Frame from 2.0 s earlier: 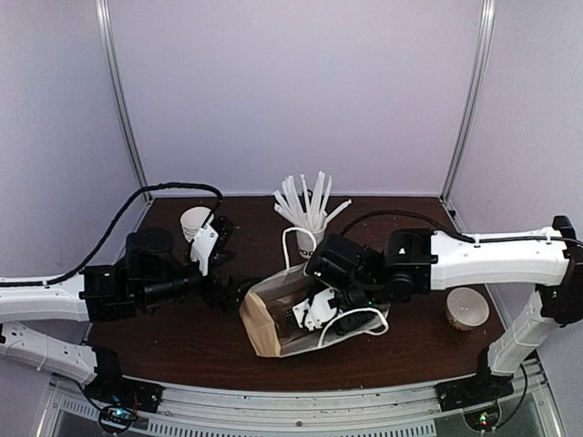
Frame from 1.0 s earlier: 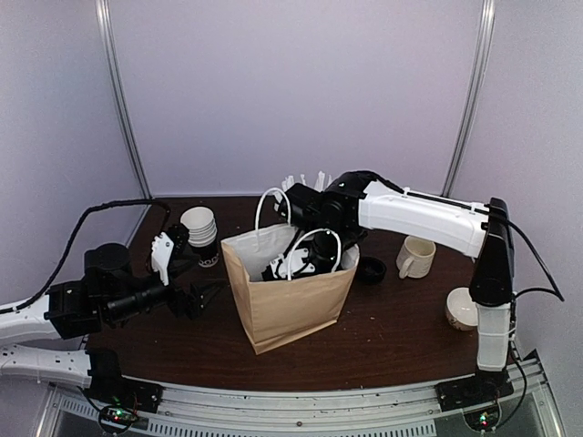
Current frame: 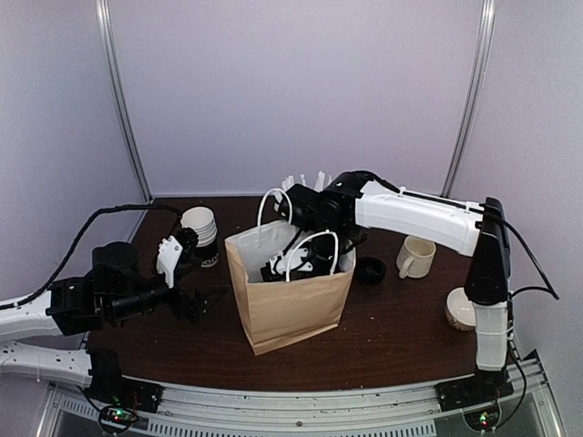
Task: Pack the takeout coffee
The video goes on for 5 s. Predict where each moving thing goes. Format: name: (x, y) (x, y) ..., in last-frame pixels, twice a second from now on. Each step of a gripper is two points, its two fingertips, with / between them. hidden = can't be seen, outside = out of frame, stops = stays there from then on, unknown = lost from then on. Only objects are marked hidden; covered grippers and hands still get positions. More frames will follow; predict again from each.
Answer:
brown paper bag: (290, 288) (303, 292) (335, 307) (352, 342) (369, 378) (374, 392) (373, 392) (375, 398) (375, 397) (367, 383) (327, 333)
coffee cup with black lid: hidden hidden hidden hidden (383, 408) (382, 409) (382, 408) (384, 411) (384, 410) (377, 399) (347, 353)
cardboard cup carrier: hidden hidden hidden hidden (348, 419) (348, 419) hidden (349, 420) (349, 419) (344, 406) (323, 351)
robot's left gripper: (201, 262)/(226, 289) (205, 245)/(231, 274) (247, 181)/(275, 209) (263, 186)/(285, 212) (279, 215)/(294, 237) (286, 244)/(298, 270) (349, 271)/(353, 308) (358, 286)/(363, 315) (355, 282)/(356, 320) (370, 313)/(370, 313) (331, 265)/(331, 265)
robot's right gripper: (314, 308)/(307, 277) (314, 308)/(309, 272) (322, 307)/(316, 274) (345, 290)/(332, 246) (389, 261)/(376, 212) (371, 258)/(361, 215) (388, 211)/(393, 180) (391, 208)/(398, 180) (390, 206)/(398, 178) (389, 208)/(398, 181) (388, 209)/(396, 183)

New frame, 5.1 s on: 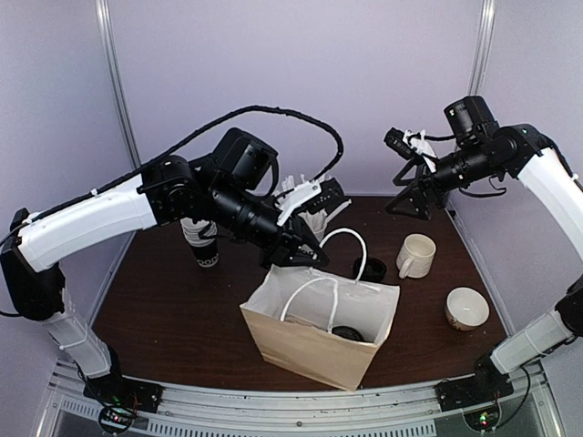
white wrapped straw: (328, 219) (328, 219) (328, 219) (328, 219) (328, 219) (328, 219) (337, 203) (352, 183) (376, 160) (372, 176) (367, 224)
robot's left gripper: (327, 263)/(327, 264) (312, 244)/(319, 267) (243, 188)/(267, 224) (226, 199)/(252, 234) (232, 203)/(255, 239) (233, 208)/(255, 244) (232, 208)/(255, 245) (227, 206)/(250, 243) (213, 195)/(239, 227) stops
robot's right gripper: (388, 209)/(396, 183) (382, 204)/(393, 181) (359, 206)/(372, 195) (345, 201)/(355, 199) (344, 199)/(350, 198) (347, 202)/(348, 202) (356, 181)/(356, 181) (381, 164)/(381, 164) (412, 141)/(412, 141) (428, 145)/(428, 145) (420, 202)/(420, 202)

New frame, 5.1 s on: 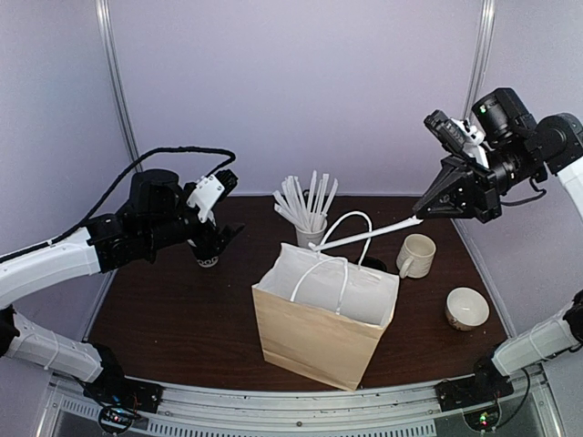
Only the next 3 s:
white wrapped straw: (366, 235) (367, 229) (360, 244) (345, 236) (328, 255) (322, 308) (328, 324)
robot's left gripper: (216, 197)/(243, 227) (216, 197)/(243, 227) (216, 197)/(243, 227) (218, 198)/(244, 228) (219, 199)/(245, 230) (216, 198)/(241, 230) (180, 174)/(215, 200)
robot's right gripper: (417, 212)/(417, 212) (416, 202)/(416, 202) (417, 208)/(417, 208) (390, 189)/(390, 189) (367, 212)/(367, 212) (368, 199)/(364, 177) (439, 175)/(462, 175)

